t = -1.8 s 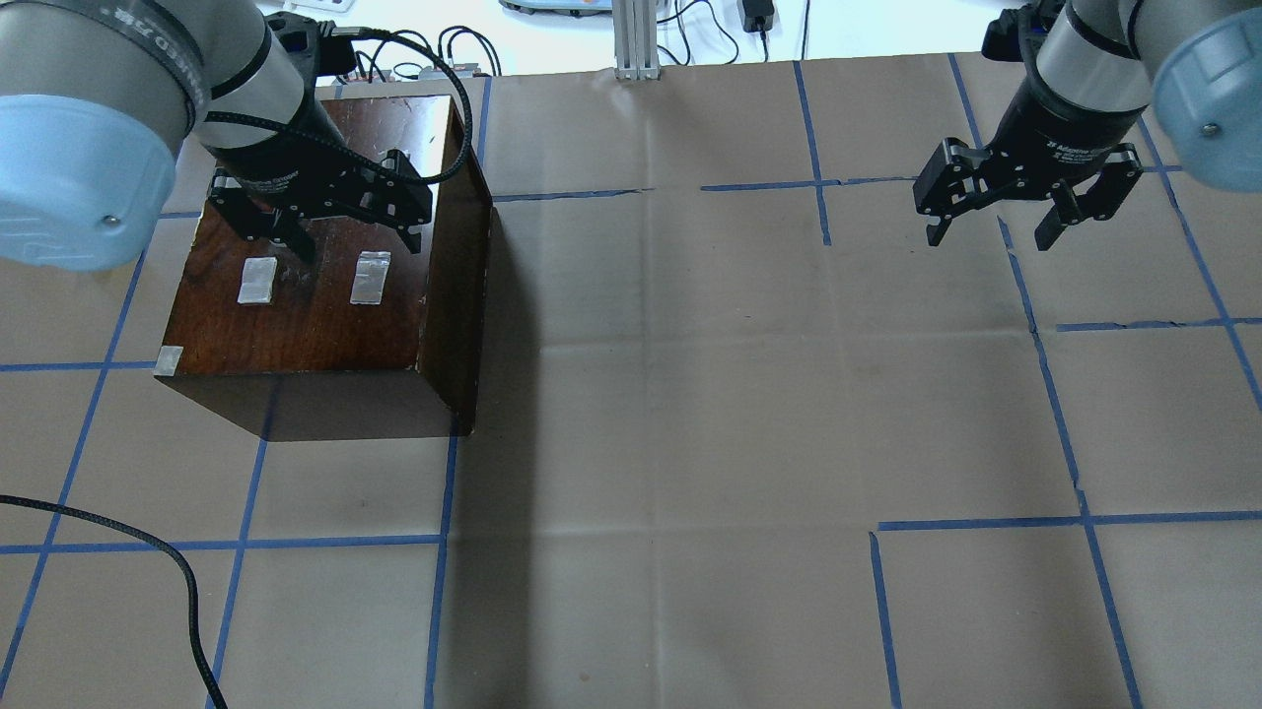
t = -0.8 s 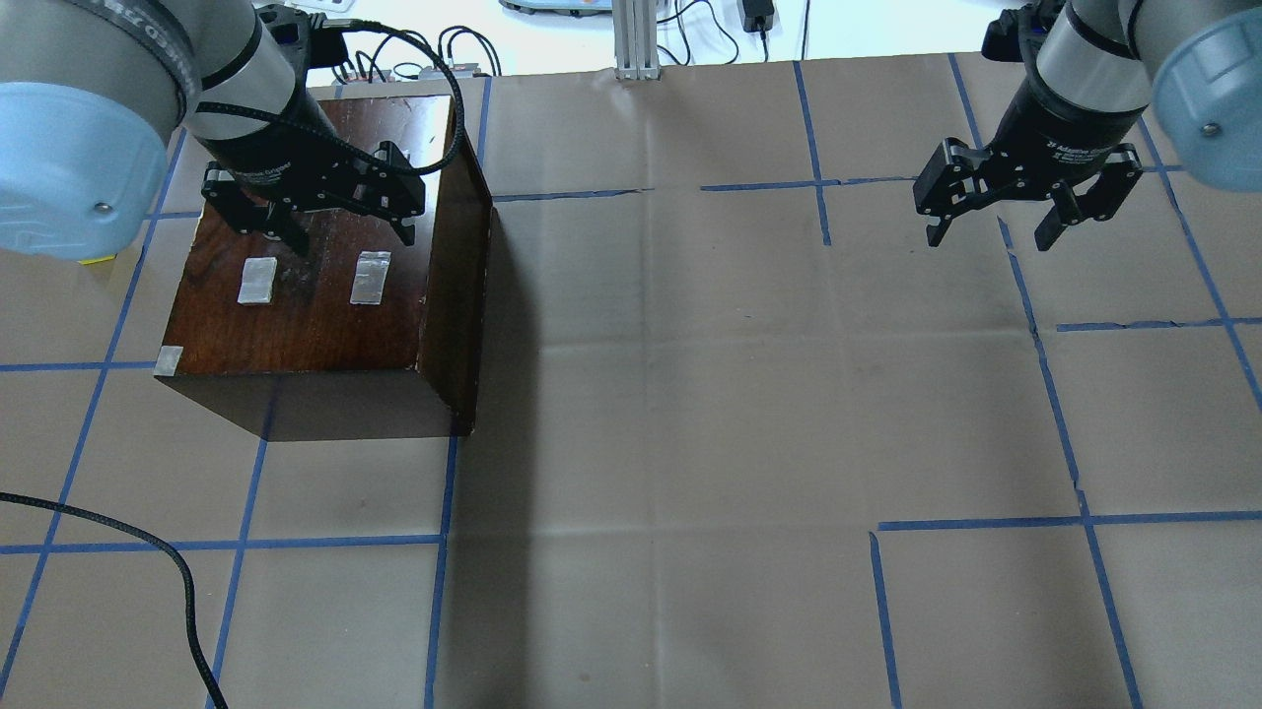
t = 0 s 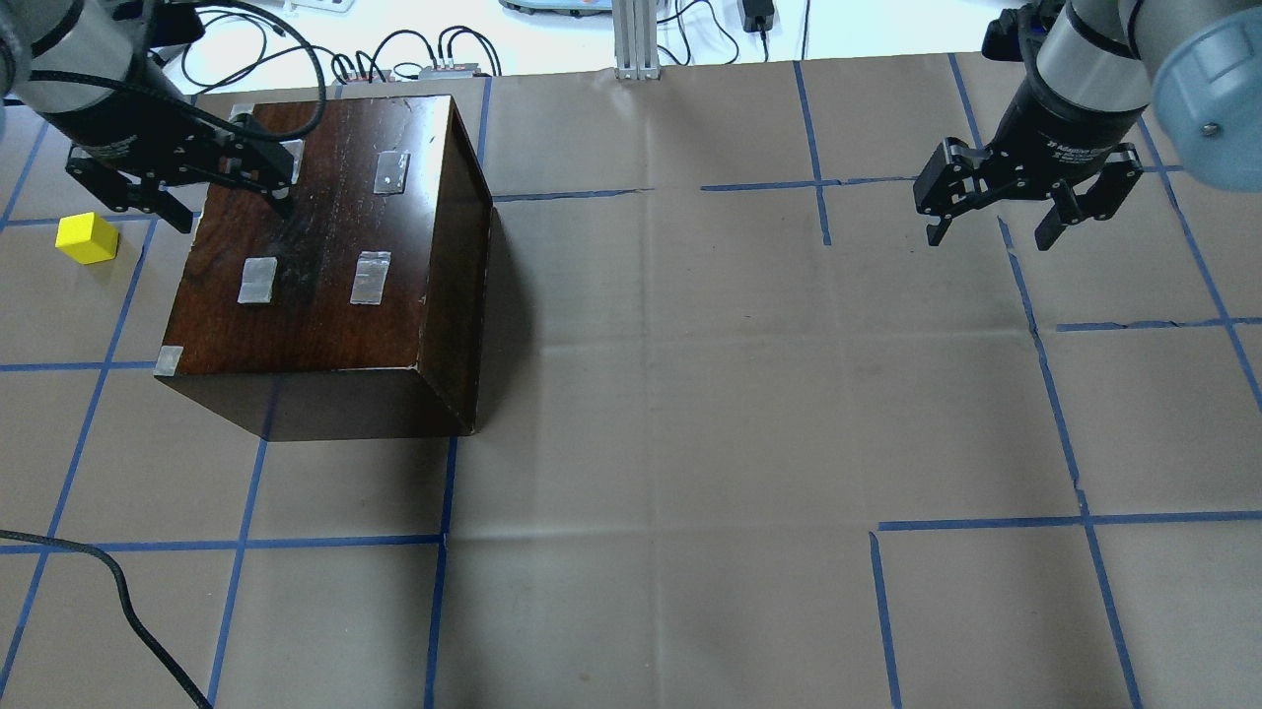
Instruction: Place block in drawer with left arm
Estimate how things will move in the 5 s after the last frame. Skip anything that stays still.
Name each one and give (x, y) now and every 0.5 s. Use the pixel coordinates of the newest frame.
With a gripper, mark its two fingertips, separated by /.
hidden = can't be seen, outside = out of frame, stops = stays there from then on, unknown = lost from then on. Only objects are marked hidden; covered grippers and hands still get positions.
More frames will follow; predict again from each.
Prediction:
robot's left gripper: (190, 225)/(284, 210) (82, 237)/(165, 222) (48, 232)/(121, 218) (62, 231)/(126, 218) (92, 252)/(150, 237) (122, 265)/(176, 249) (143, 277)/(194, 261) (152, 278)/(202, 262) (156, 275)/(206, 260) (145, 271)/(196, 257) (136, 269)/(188, 256)

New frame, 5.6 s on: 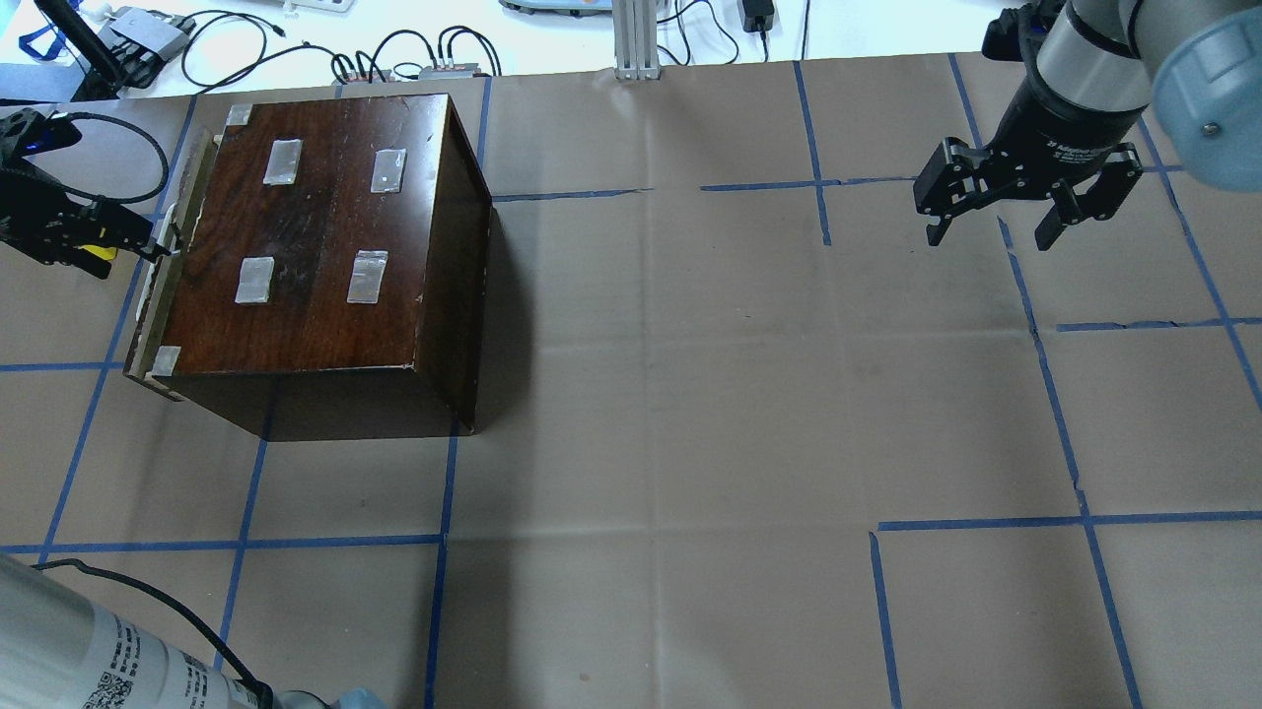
wooden drawer: (260, 266) (239, 266) (221, 268) (215, 268) stops
robot's left gripper: (114, 273)/(169, 261) (87, 279)/(143, 268) (63, 280)/(120, 272) (36, 281)/(94, 275) (28, 284)/(86, 279) (23, 283)/(81, 279) (1, 285)/(61, 281) outside/(19, 275) outside outside/(30, 199) (14, 206)/(73, 205)

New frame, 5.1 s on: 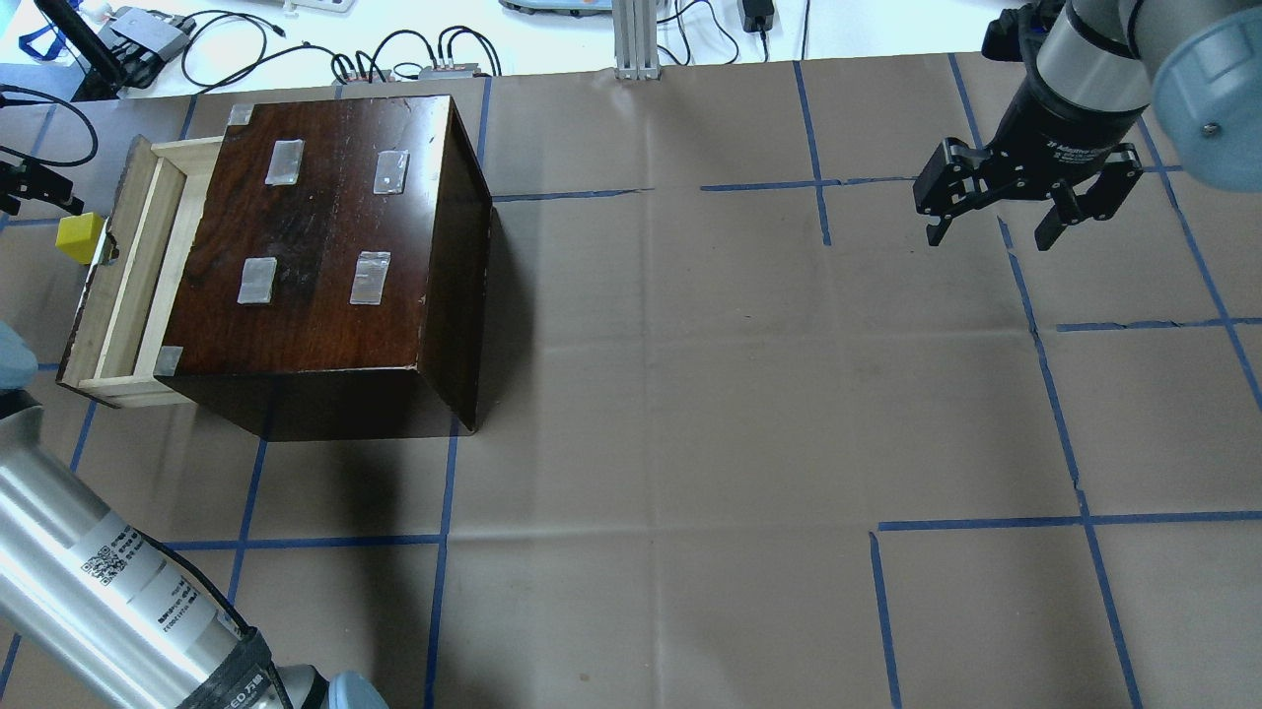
yellow block: (87, 238) (85, 239) (70, 239) (26, 218) hidden (0, 221) (50, 234) (99, 247) (130, 254) (137, 252) (156, 267)
robot's left gripper: (21, 208)/(80, 207) (56, 229)/(110, 227) (63, 246)/(99, 245) (10, 222)/(46, 223) outside outside (48, 262)/(93, 257) (98, 264)/(142, 258) (119, 260)/(161, 255) (128, 258)/(170, 254) (108, 250)/(172, 244)

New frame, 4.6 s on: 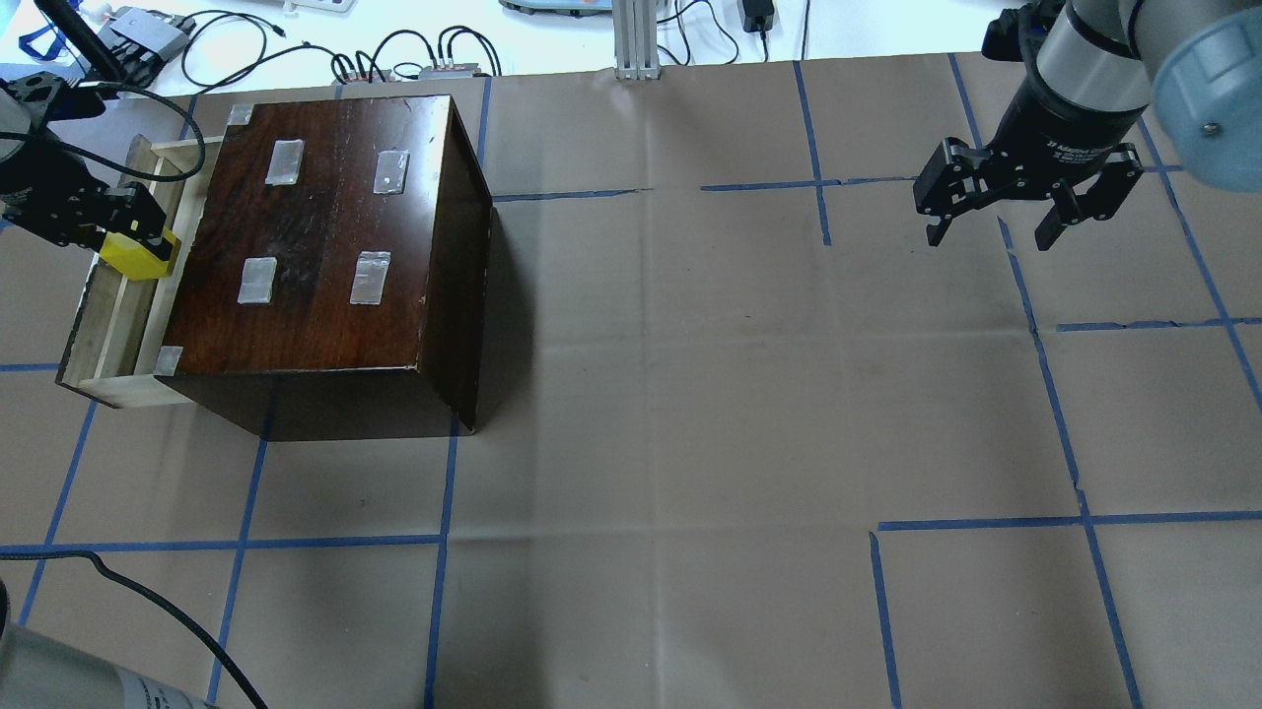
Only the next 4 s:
yellow block: (138, 252) (159, 270) stops
robot's left gripper: (128, 258)/(170, 253) (98, 247)/(172, 239) (62, 229)/(143, 222) (83, 213)/(174, 202) (178, 211)/(276, 192) (279, 221)/(378, 202) (311, 240)/(409, 224) stops

